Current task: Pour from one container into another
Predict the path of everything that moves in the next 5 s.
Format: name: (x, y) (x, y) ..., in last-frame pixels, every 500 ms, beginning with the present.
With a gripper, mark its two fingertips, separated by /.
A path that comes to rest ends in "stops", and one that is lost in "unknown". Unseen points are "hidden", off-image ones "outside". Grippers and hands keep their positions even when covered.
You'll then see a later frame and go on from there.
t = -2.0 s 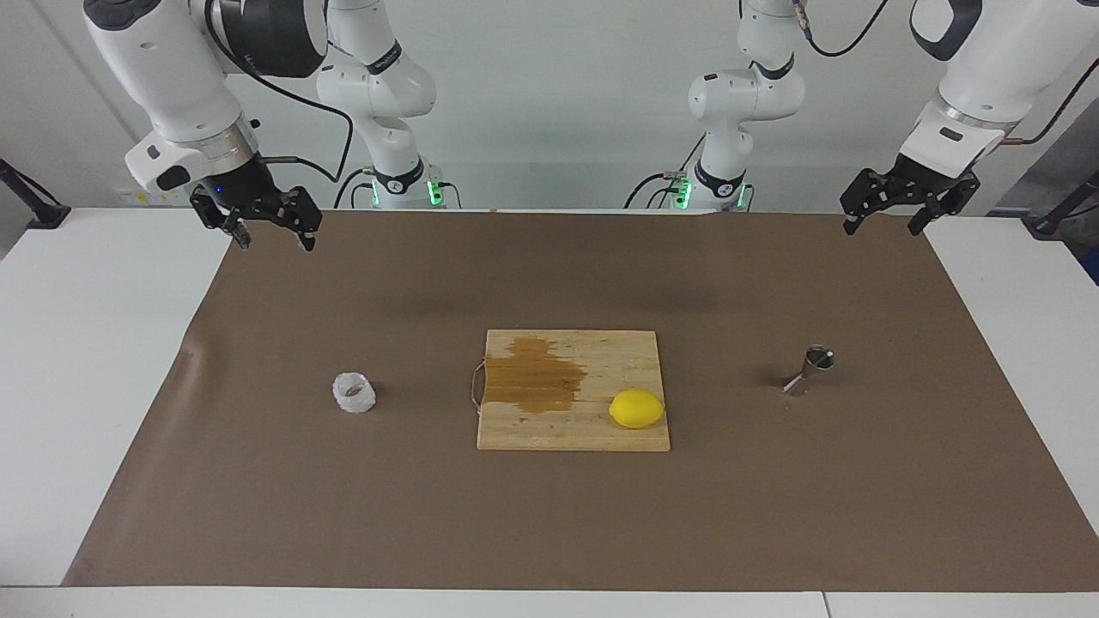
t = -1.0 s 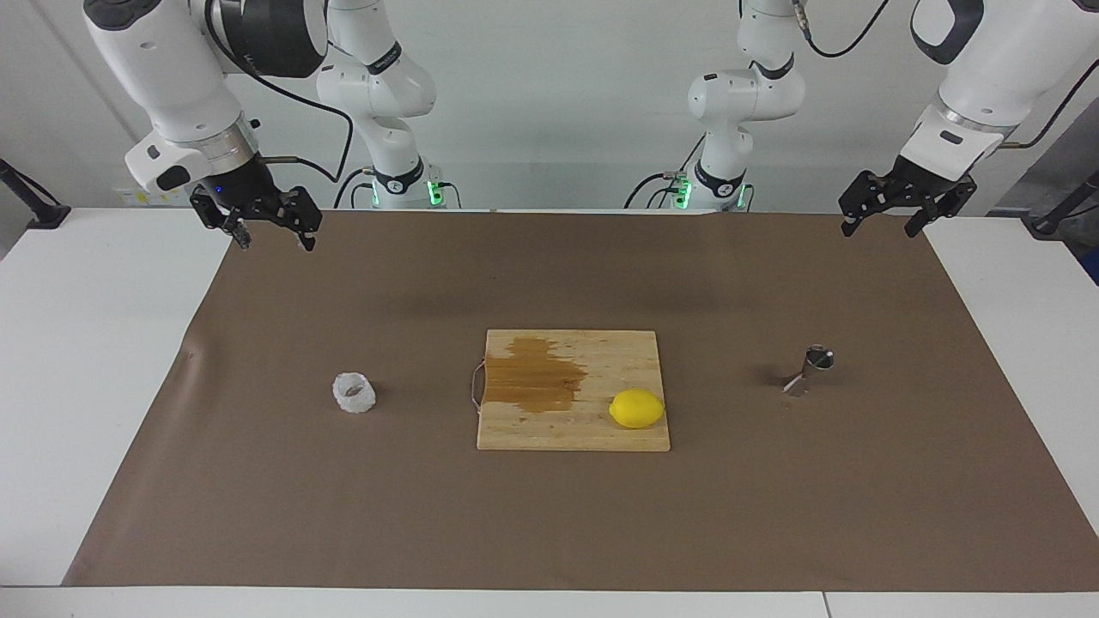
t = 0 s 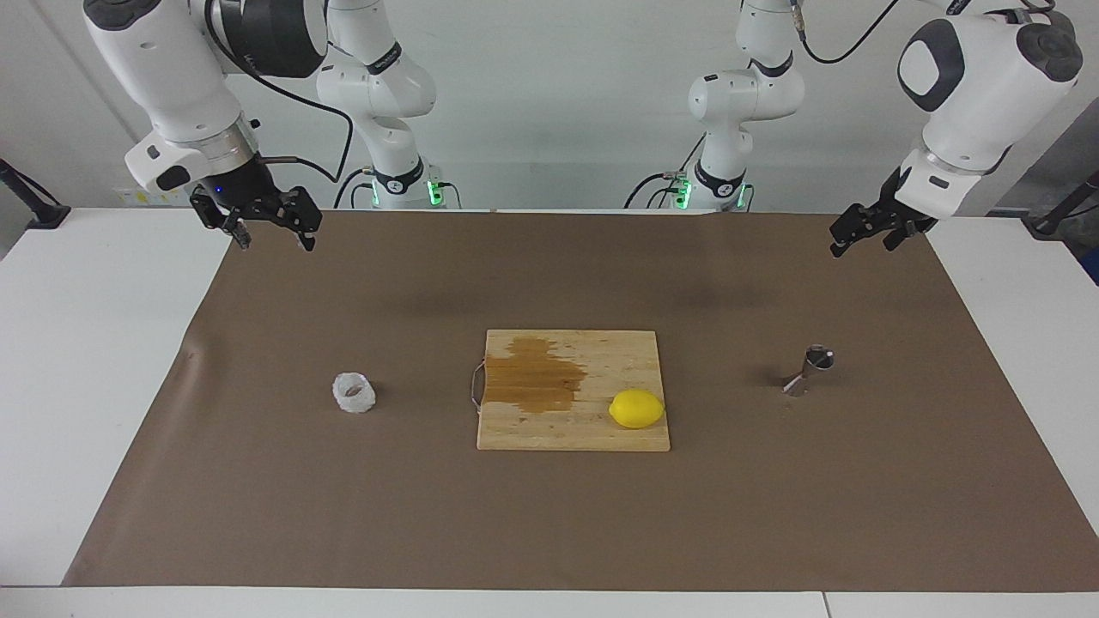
robot's left gripper: (837, 299)/(862, 274) (855, 327)/(847, 289) (869, 334)/(843, 294) (907, 345)/(858, 308) (909, 355)/(857, 327) (871, 358)/(821, 331) (855, 363)/(803, 340) (847, 367)/(795, 346) (846, 369)/(795, 348) (845, 369)/(795, 349) (837, 370)/(794, 352)

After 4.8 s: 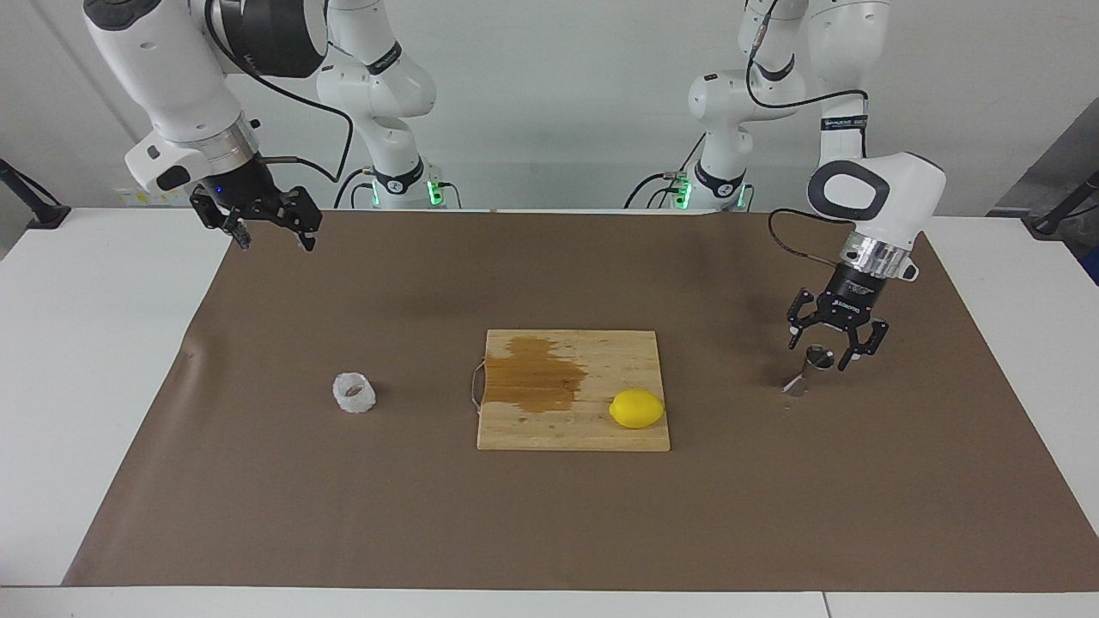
metal jigger: (809, 369) (809, 369) (805, 369) (805, 371) (805, 371) (805, 371) (801, 372) (795, 371) (775, 365) (731, 358) (686, 346)
robot's left gripper: (839, 370)/(795, 352) (833, 370)/(795, 354) (831, 370)/(798, 356) (829, 370)/(800, 358) (828, 370)/(800, 358) (828, 370)/(800, 358) (825, 370)/(798, 358) (825, 371)/(797, 357) (800, 367)/(773, 351) (754, 360)/(728, 342) (687, 345)/(664, 325)

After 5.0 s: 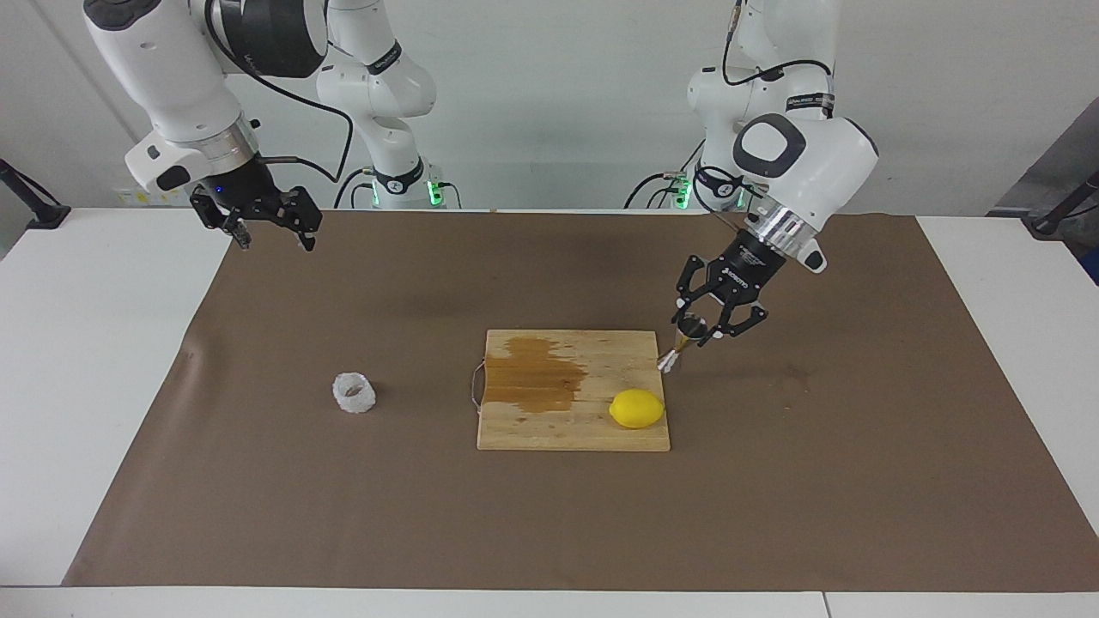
metal jigger: (682, 345) (639, 342) (590, 342) (524, 359) stops
robot's left gripper: (683, 345)/(660, 324) (619, 346)/(595, 326) (567, 358)/(545, 339) (531, 364)/(512, 345) (524, 363)/(506, 344) (518, 362)/(502, 342) (519, 362)/(503, 343) (520, 362)/(502, 342) (526, 365)/(502, 338) (533, 368)/(503, 334) (555, 352)/(528, 315)

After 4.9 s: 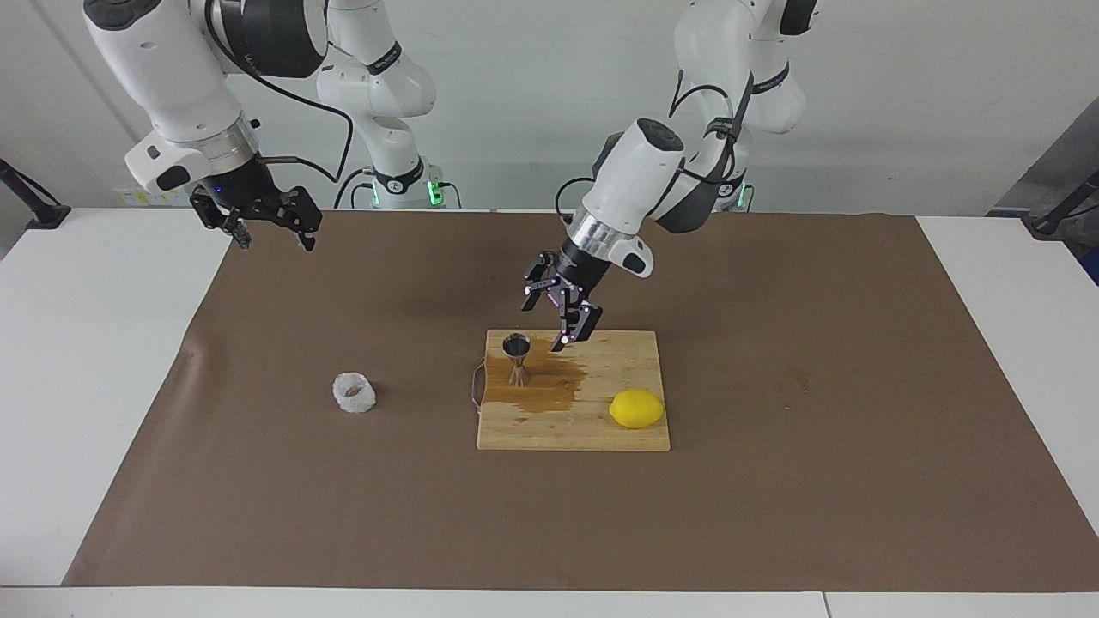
robot's left gripper: (545, 355)/(517, 317) (579, 346)/(564, 306) (648, 357)/(646, 316) (725, 372)/(736, 333) (804, 372)/(832, 343) (820, 353)/(868, 339) (840, 306)/(896, 302) (840, 273)/(900, 272) (845, 263)/(906, 262) stops
robot's right gripper: (249, 244)/(309, 246) (249, 244)/(309, 246) (249, 244)/(309, 246) (241, 249)/(303, 238) (249, 277)/(298, 243) (269, 361)/(303, 319) (311, 396)/(333, 352) (322, 410)/(343, 366) (339, 417)/(356, 374) (354, 420)/(368, 378) (361, 414)/(369, 391)

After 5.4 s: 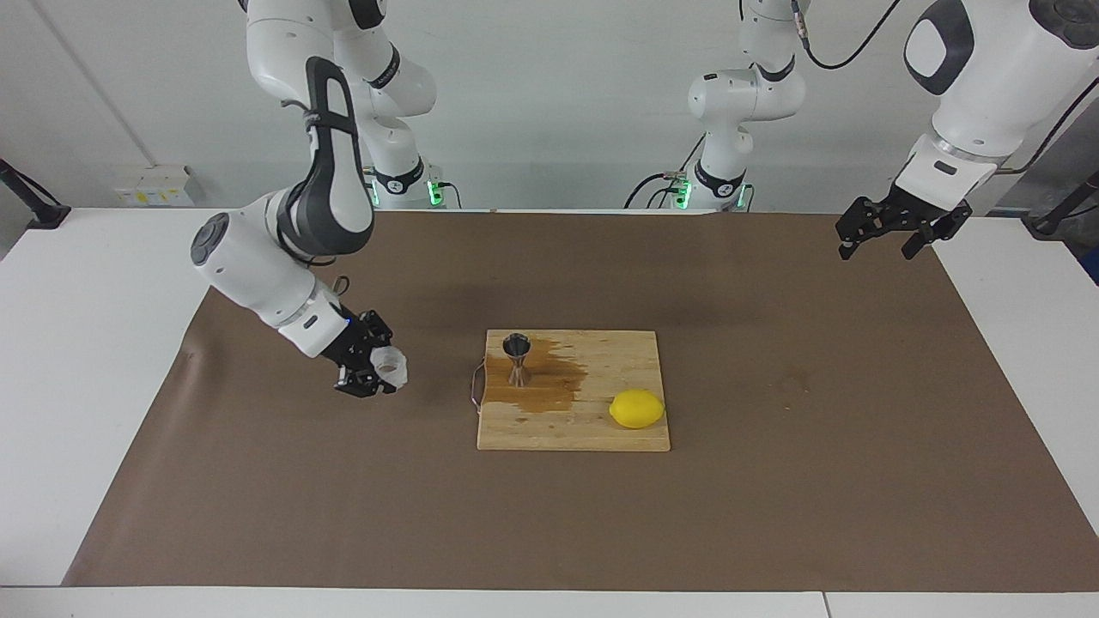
small translucent white cup: (388, 367) (459, 333) (475, 330) (478, 336) stops
robot's right gripper: (393, 391)/(399, 367) (458, 358)/(463, 334) (471, 355)/(473, 332) (478, 359)/(480, 339) (479, 366)/(478, 347) (482, 367)/(478, 349) (487, 366)/(480, 349) (492, 363)/(485, 348) (490, 363)/(483, 347) stops

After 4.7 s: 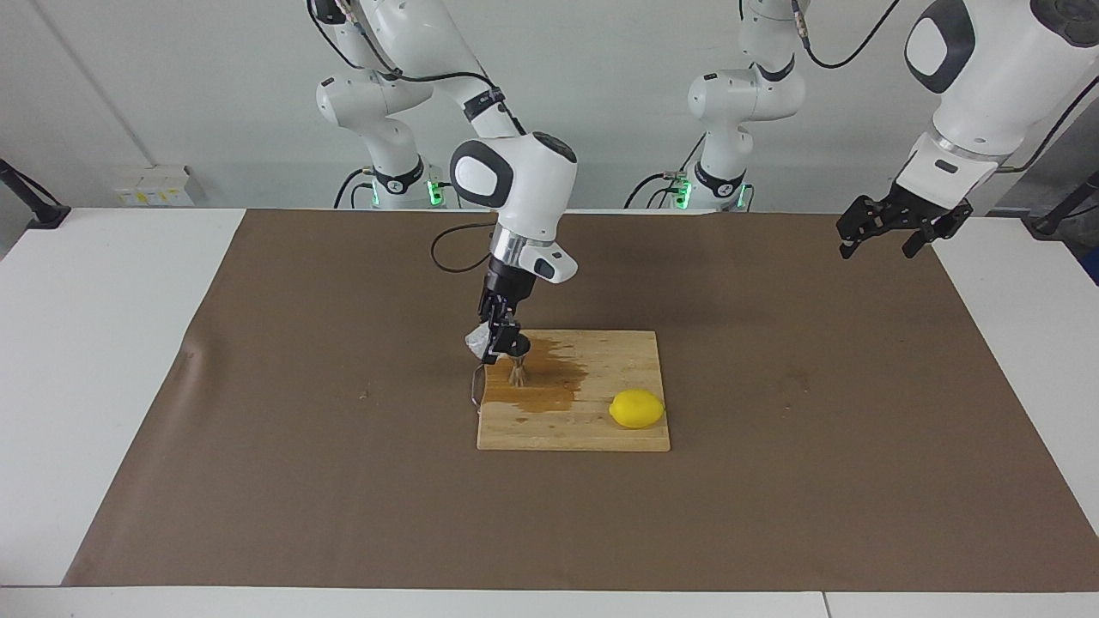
small translucent white cup: (488, 340) (484, 339) (467, 342) (431, 350) (387, 361) (360, 374) (358, 384) stops
robot's right gripper: (488, 364)/(482, 348) (480, 363)/(480, 346) (477, 360)/(481, 342) (439, 370)/(447, 348) (379, 383)/(388, 360) (365, 396)/(373, 375) (361, 408)/(375, 372) (346, 379)/(370, 337) (331, 360)/(368, 325) (296, 295)/(350, 282) (260, 217)/(319, 218)

